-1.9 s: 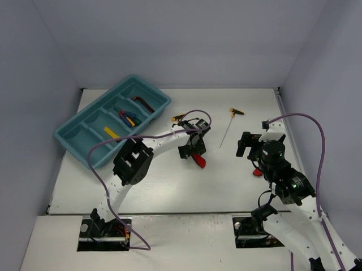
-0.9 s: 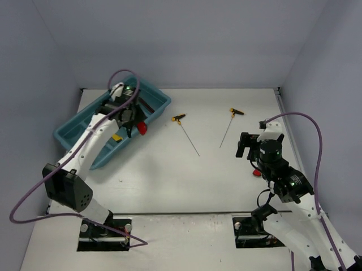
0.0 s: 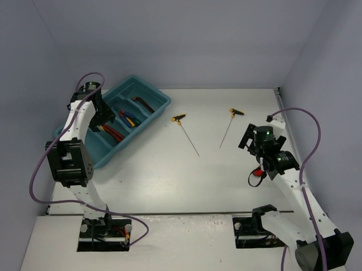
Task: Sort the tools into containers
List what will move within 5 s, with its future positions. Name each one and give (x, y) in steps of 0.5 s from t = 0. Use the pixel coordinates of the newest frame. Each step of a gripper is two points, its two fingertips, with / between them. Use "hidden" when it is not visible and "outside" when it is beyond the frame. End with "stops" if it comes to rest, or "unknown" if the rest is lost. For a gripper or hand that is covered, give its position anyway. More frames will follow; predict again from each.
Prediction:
red utility knife: (264, 168) (264, 168) (264, 168) (264, 168) (237, 138) (214, 130) (210, 130) (189, 131) (122, 123) (105, 128) (105, 129)
robot's left gripper: (103, 130)/(112, 123) (120, 120)/(132, 116) (142, 133)/(154, 132) (144, 138)/(156, 137) (160, 135)/(171, 134) (199, 130)/(208, 130) (213, 129)/(218, 129) (193, 125)/(195, 124) (111, 117)/(113, 116) (105, 123)/(113, 117) (169, 115)/(179, 112)
robot's right gripper: (245, 141)/(264, 149) (260, 152)/(274, 165) (256, 162)/(268, 174) (258, 170)/(262, 174) (235, 147)/(241, 150) (212, 143)/(217, 142) (208, 144)/(213, 142) (203, 144)/(218, 139) (208, 146)/(224, 141) (210, 147)/(227, 142) (213, 147)/(231, 143)

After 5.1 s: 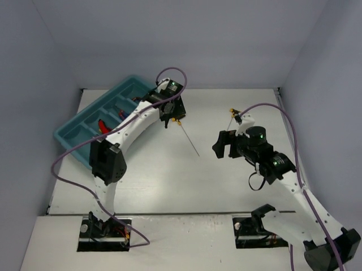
yellow and black T-handle hex key: (184, 129) (184, 129) (183, 130) (170, 130) (134, 127) (106, 130) (95, 140) (95, 144) (95, 144) hidden hidden
robot's left gripper: (171, 116)/(180, 113) (173, 122)/(182, 120) (174, 123)/(182, 121) (177, 123)/(178, 122) (163, 109)/(164, 108) (91, 131)/(92, 131) (84, 144)/(85, 144) (80, 142)/(88, 136) (103, 118)/(115, 112) (120, 145)/(132, 141) (120, 148)/(132, 144)
robot's right gripper: (214, 147)/(231, 143) (211, 152)/(227, 148) (211, 153)/(227, 149) (211, 155)/(227, 150) (211, 155)/(227, 150) (212, 155)/(228, 151) (213, 156)/(229, 151) (214, 152)/(232, 150) (232, 123)/(247, 130) (227, 123)/(233, 126) (229, 127)/(229, 127)

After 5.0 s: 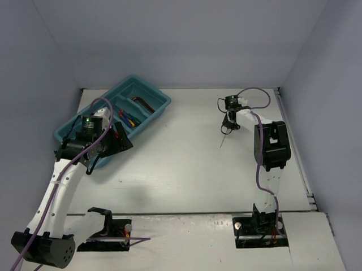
yellow and black T-handle hex key: (231, 123) (225, 130) (210, 133) (207, 131) (205, 132) (182, 135) (102, 136) (94, 145) (96, 141) stops
robot's left gripper: (120, 148)/(133, 144) (139, 142)/(150, 139) (177, 131)/(187, 127) (197, 120)/(206, 117) (205, 119)/(206, 118) (178, 122)/(179, 122) (88, 132)/(89, 131) (85, 143)/(86, 142) (81, 142)/(87, 132) (81, 126)/(94, 119) (66, 162)/(84, 158)
robot's right gripper: (229, 127)/(229, 127) (223, 133)/(223, 133) (212, 137)/(212, 137) (210, 136)/(210, 136) (208, 136)/(208, 136) (200, 140)/(216, 135) (206, 150)/(221, 144) (204, 156)/(219, 149) (206, 156)/(222, 149) (224, 131)/(245, 128) (263, 128)/(288, 132)

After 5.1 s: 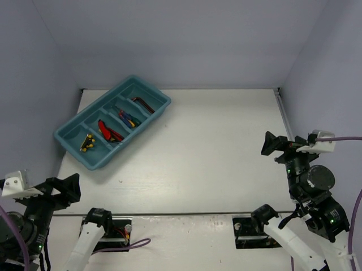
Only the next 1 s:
robot's left gripper: (61, 169)/(81, 164) (56, 182)/(79, 175) (43, 190)/(68, 181)
robot's right gripper: (267, 131)/(293, 134) (268, 140)/(295, 143) (268, 141)/(294, 143)

